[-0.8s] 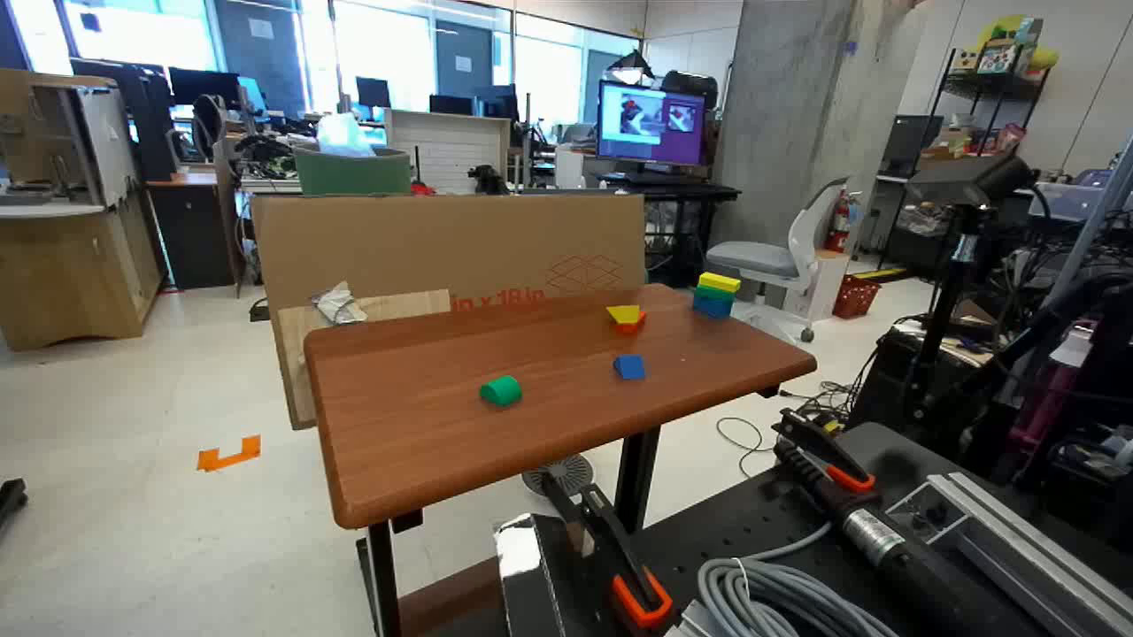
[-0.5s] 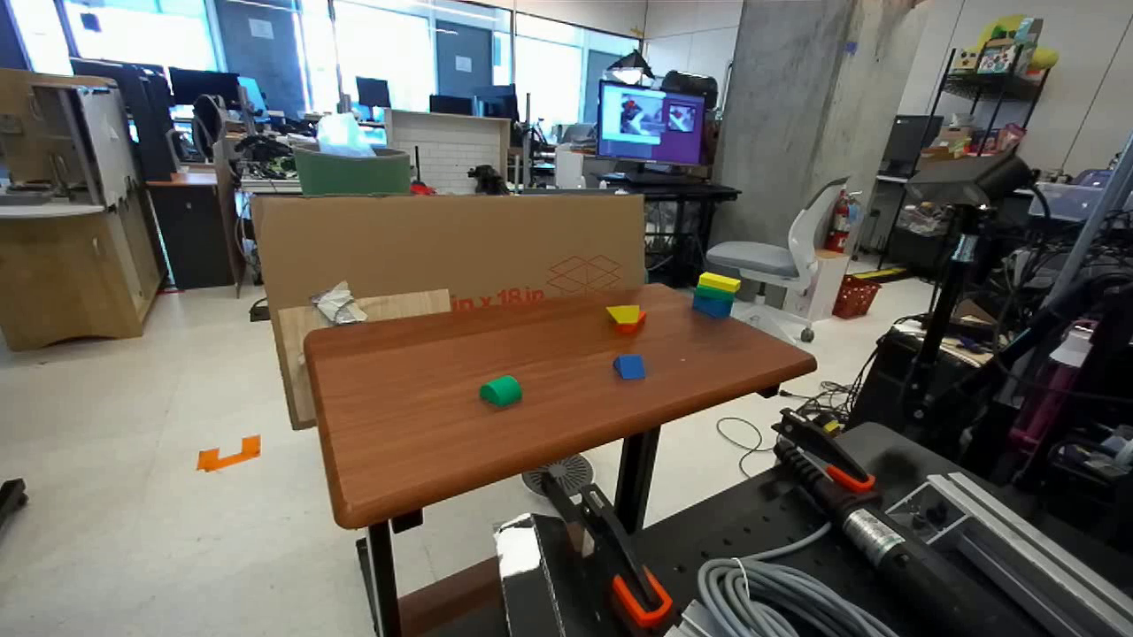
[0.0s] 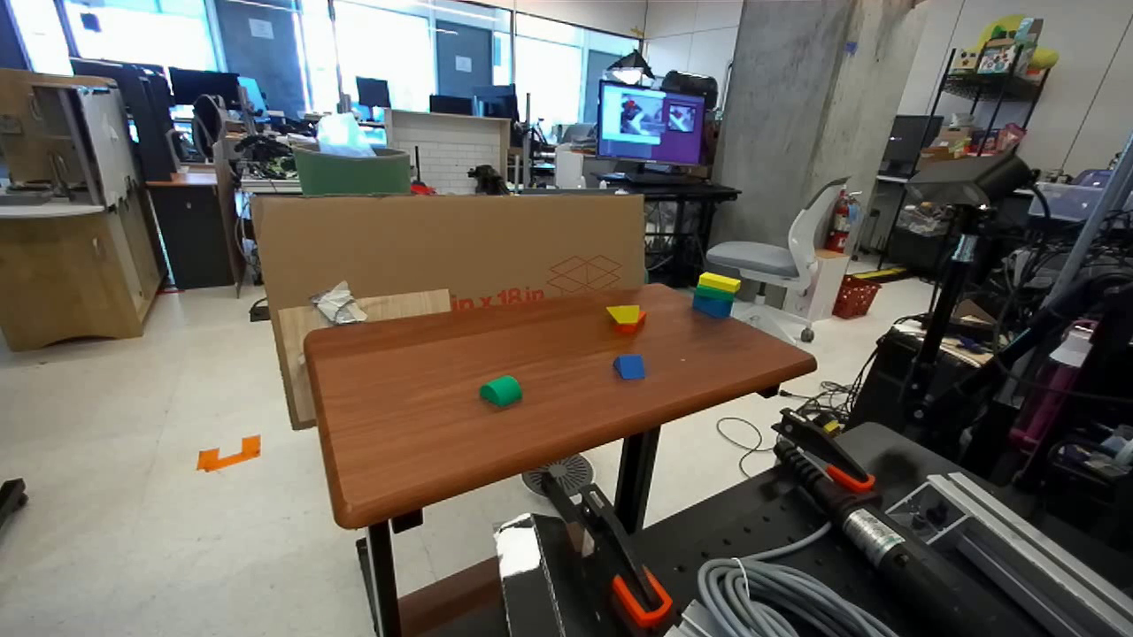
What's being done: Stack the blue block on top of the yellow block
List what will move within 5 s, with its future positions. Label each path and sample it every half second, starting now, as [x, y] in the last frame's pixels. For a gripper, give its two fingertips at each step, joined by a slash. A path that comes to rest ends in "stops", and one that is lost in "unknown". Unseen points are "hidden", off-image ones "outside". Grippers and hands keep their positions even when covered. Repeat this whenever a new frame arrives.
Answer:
blue block: [628, 366] [628, 366] [628, 366] [628, 366] [628, 366] [628, 366] [628, 366] [628, 366] [632, 354] [648, 306] [670, 243]
gripper: outside [937, 18]/[912, 13] [857, 143]/[824, 154] [797, 247]/[753, 268] [725, 298]/[671, 318] [691, 322]/[633, 339] [667, 343]/[608, 356] [656, 356]/[600, 369] [634, 362]/[609, 368] [642, 356]/[619, 358] [677, 243]/[653, 240]

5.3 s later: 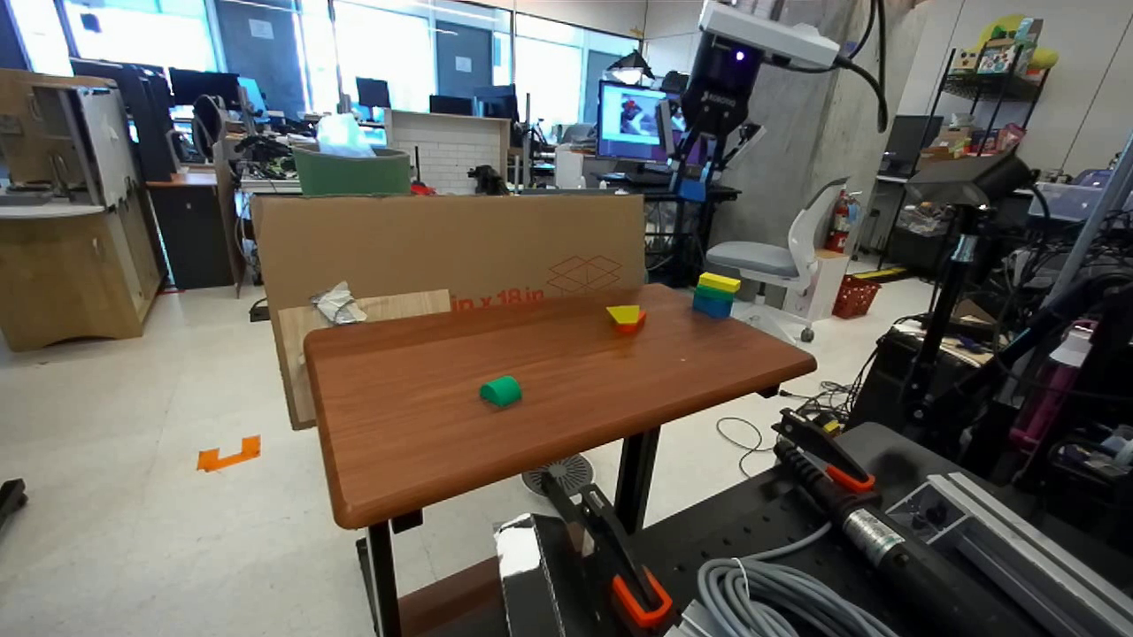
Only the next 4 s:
blue block: [692, 188] [710, 186] [712, 203] [711, 225] [711, 246] [721, 262] [729, 273] stops
gripper: [700, 198]/[677, 193] [721, 192]/[700, 186] [723, 214]/[703, 208] [715, 239]/[697, 234] [720, 255]/[701, 250] [733, 269]/[713, 266] [742, 277]/[719, 275] [746, 261]/[694, 256] [786, 228]/[726, 233]

